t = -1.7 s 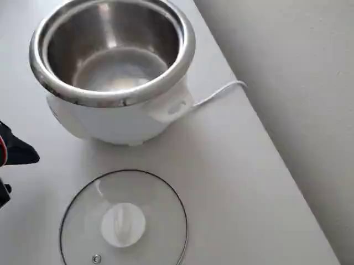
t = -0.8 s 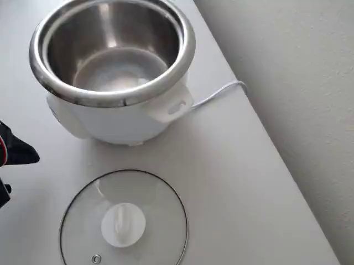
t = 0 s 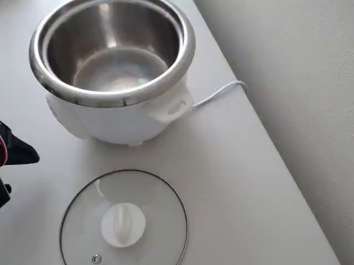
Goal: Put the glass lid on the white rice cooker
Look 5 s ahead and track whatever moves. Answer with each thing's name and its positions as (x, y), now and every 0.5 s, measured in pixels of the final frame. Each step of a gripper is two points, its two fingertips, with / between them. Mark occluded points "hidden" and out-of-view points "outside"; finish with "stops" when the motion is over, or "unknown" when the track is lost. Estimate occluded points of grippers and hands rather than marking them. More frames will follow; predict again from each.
glass lid with white knob: (124, 229) (124, 229) (124, 229) (124, 230) (125, 233) (127, 236) (117, 234) (109, 219) (108, 152) (105, 88) (98, 39)
black robot gripper: (39, 158)/(36, 160) (65, 172)/(58, 179) (91, 185)/(80, 198) (114, 199)/(100, 215) (124, 215)/(112, 223) (135, 231)/(124, 231) (128, 225)/(113, 225) (123, 203)/(103, 204) (120, 119)/(98, 121) (114, 45)/(94, 50) (104, 0)/(92, 5)

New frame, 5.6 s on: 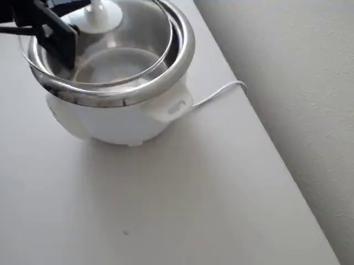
glass lid with white knob: (96, 34) (101, 36) (105, 38) (109, 39) (111, 36) (115, 36) (122, 39) stops
black robot gripper: (102, 0)/(91, 2) (107, 2)/(96, 5) (112, 4)/(101, 8) (116, 4)/(105, 9) (117, 2)/(107, 6) (111, 0)/(107, 9) (92, 4)/(97, 23) (61, 23)/(62, 35) (29, 43)/(27, 46) (25, 121)/(22, 123) (27, 178)/(24, 180)

